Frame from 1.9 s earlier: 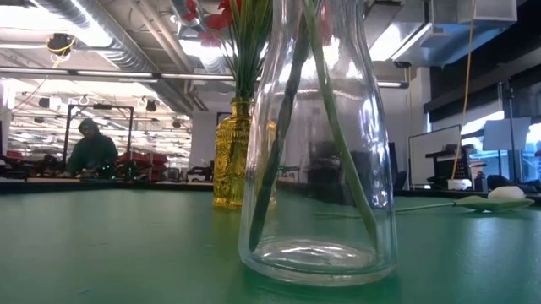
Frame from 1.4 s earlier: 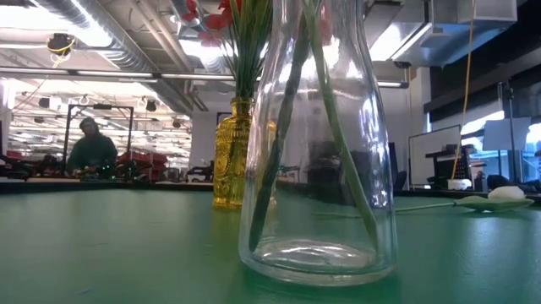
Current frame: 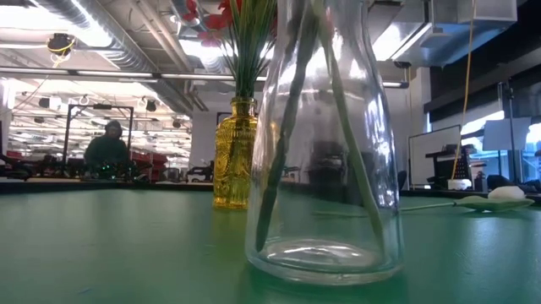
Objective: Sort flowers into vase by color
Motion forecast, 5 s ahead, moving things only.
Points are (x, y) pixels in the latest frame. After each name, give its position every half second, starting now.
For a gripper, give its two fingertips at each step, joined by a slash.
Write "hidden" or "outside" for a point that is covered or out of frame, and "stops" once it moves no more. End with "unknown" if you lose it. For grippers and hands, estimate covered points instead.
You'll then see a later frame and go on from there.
clear glass vase: (324, 152) (258, 144) (257, 144) (250, 142) (242, 141) (242, 143) (266, 146) (273, 147) stops
flower with light green stem: (346, 127) (267, 69) (266, 68) (258, 54) (253, 57) (254, 40) (279, 37) (290, 86) (290, 121) (290, 127) (290, 127)
flower with dark green stem: (287, 128) (244, 118) (245, 118) (242, 118) (234, 117) (236, 118) (264, 119) (272, 120) stops
flower with dark green stem: (294, 27) (248, 57) (249, 61) (240, 65) (235, 72) (234, 83) (256, 91) (263, 103) (262, 111) stops
robot's right gripper: outside outside outside outside outside outside outside outside outside outside (421, 48)/(402, 71)

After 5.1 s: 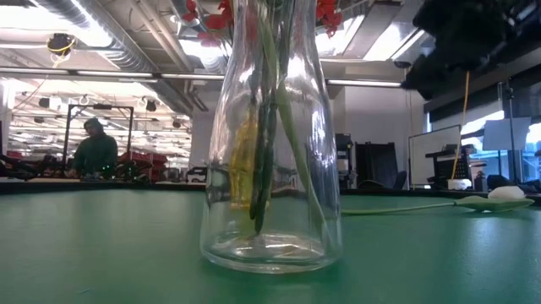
white tulip: (452, 203) (452, 203) (452, 203) (452, 203) (452, 203) (452, 203) (452, 203) (452, 203) (452, 195) (450, 146) (441, 78)
robot's left gripper: outside (93, 7)/outside (102, 23)/(104, 14) (109, 19)/(111, 9) (108, 57)/(110, 48) (93, 103)/(101, 86) (96, 112)/(108, 91) (99, 104)/(110, 79) (100, 99)/(110, 72) outside outside
robot's right gripper: (422, 58)/(402, 81) (410, 54)/(390, 75) (396, 67)/(383, 84) (400, 109)/(388, 127) (406, 110)/(393, 129) (421, 127)/(411, 146) (439, 147)/(424, 160) (472, 202)/(446, 199) (460, 209)/(449, 206) (423, 153)/(422, 153) (428, 87)/(427, 87)

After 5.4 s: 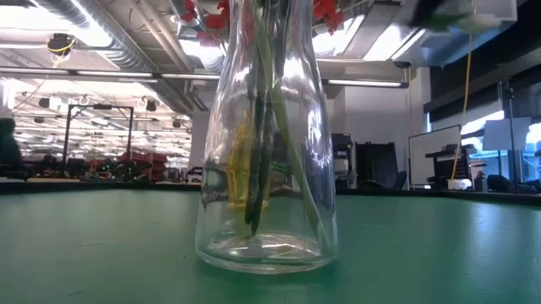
robot's right gripper: (415, 32)/(414, 32) outside outside outside outside outside outside outside outside outside outside

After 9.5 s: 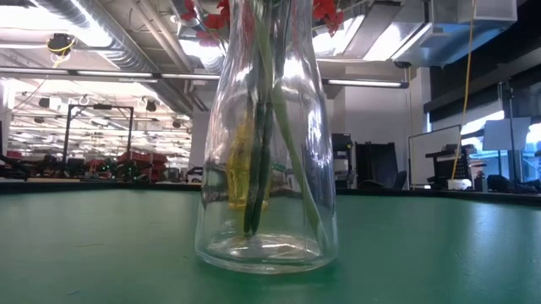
clear glass vase: (269, 148) (302, 150) (334, 152) (351, 154) (353, 155) stops
flower with light green stem: (286, 127) (324, 127) (363, 127) (383, 128) (385, 128) (385, 128) (385, 128) (385, 128) (389, 128) (394, 128) (399, 128)
flower with dark green stem: (268, 120) (289, 121) (310, 123) (323, 123) (326, 123) stops
flower with dark green stem: (258, 118) (282, 120) (306, 121) (320, 122) stops

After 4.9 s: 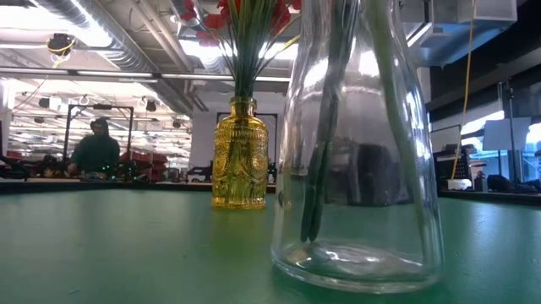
clear glass vase: (356, 155) (356, 155) (364, 156) (364, 156) (364, 156) (364, 156) (364, 156) (364, 156) (362, 159) stops
flower with light green stem: (399, 128) (399, 128) (407, 128) (399, 128) (391, 128) (390, 128) (390, 128) (390, 128) (387, 131) (388, 133) (382, 134)
flower with dark green stem: (330, 123) (330, 123) (336, 124) (337, 124) (337, 124) (337, 124) (337, 124) (337, 124) (349, 125) (353, 126) (363, 127)
flower with dark green stem: (324, 122) (324, 122) (329, 123) (329, 123) (329, 123) (329, 123) (329, 123) (329, 123) (338, 124) (345, 125) (353, 126)

